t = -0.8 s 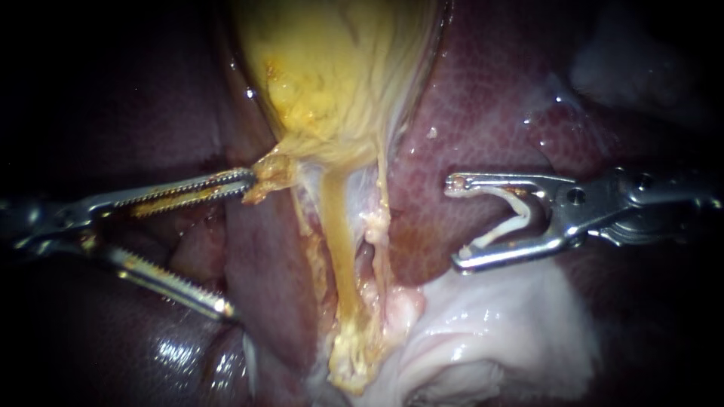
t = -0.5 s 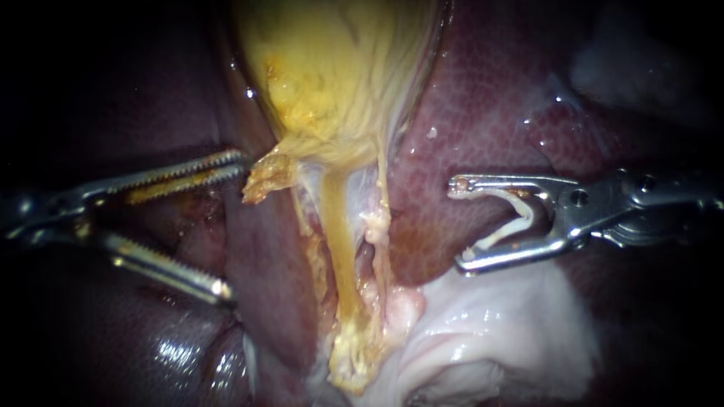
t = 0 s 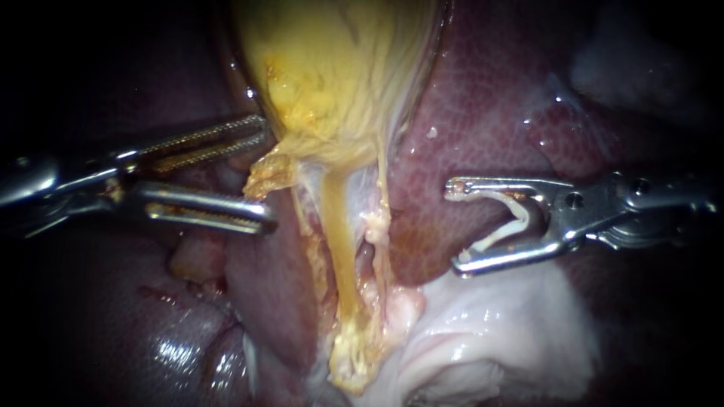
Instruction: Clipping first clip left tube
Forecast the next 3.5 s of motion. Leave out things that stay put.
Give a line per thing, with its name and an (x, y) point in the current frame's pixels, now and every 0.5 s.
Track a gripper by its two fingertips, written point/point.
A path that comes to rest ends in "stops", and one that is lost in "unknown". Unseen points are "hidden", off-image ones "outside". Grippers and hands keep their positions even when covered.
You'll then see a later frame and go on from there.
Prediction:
white surgical clip: (496, 223) (494, 224) (466, 244) (407, 276) (364, 298) (351, 325) (330, 343) (329, 337)
yellow gallbladder with duct: (336, 113) (336, 113) (326, 110) (322, 111) stops
left gripper: (264, 124)/(273, 219) (293, 168)/(296, 177) (262, 149)/(265, 158) (251, 149)/(254, 159) (255, 157)/(258, 167) (253, 147)/(256, 157) (261, 146)/(265, 155) (262, 148)/(265, 157)
right gripper: (446, 188)/(455, 268) (445, 190)/(454, 269) (415, 213)/(424, 291) (364, 246)/(369, 317) (332, 268)/(331, 335) (311, 298)/(325, 364) (287, 321)/(307, 381) (289, 331)/(298, 352)

